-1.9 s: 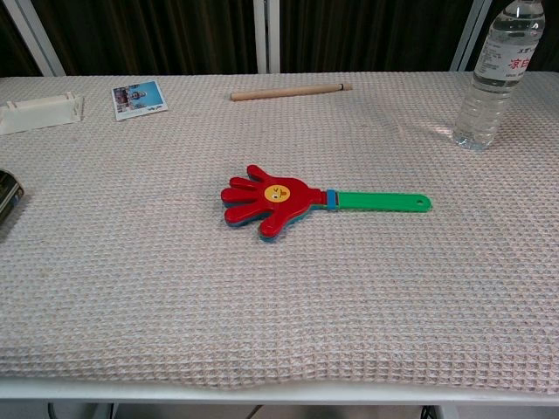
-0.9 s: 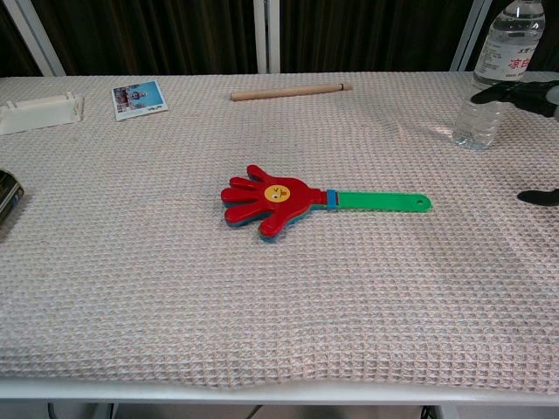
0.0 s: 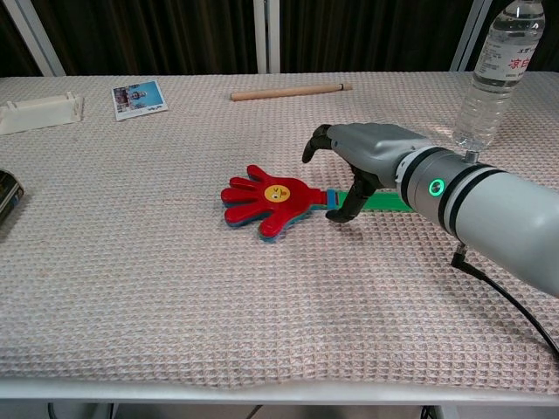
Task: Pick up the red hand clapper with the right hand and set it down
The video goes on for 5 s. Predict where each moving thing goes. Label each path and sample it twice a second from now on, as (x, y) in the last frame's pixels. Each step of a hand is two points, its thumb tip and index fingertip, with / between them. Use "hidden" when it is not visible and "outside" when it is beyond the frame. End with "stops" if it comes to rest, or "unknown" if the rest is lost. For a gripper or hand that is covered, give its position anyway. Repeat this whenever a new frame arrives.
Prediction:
red hand clapper with green handle: (314, 202) (314, 202) (313, 198) (311, 196) (308, 191) (304, 174) (307, 146) (317, 92) (364, 27) (359, 12) (342, 95)
right robot hand: (328, 215)/(305, 161) (326, 213)/(311, 180) (320, 208)/(308, 181) (315, 204)/(305, 182) (311, 196)/(303, 177) (307, 179)/(300, 162) (309, 153)/(305, 137) (320, 103)/(319, 84) (355, 44)/(356, 23) (348, 26)/(354, 12) (350, 97)/(343, 81)

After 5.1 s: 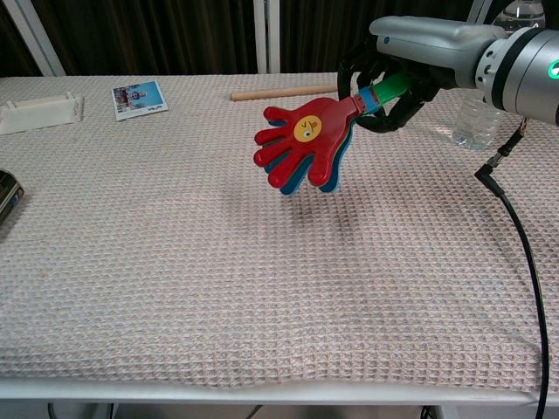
red hand clapper with green handle: (343, 120) (346, 19) (450, 2) (380, 20) (379, 105) (419, 1) (467, 1) (355, 38) (342, 91) (302, 130) (288, 174)
right robot hand: (357, 120)/(344, 101) (349, 31)/(349, 9) (413, 3)/(415, 0) (375, 20)/(381, 15) (391, 108)/(379, 90) (395, 0)/(402, 0) outside (359, 49)/(357, 19) (346, 96)/(341, 73) (303, 136)/(300, 118) (344, 152)/(324, 65)

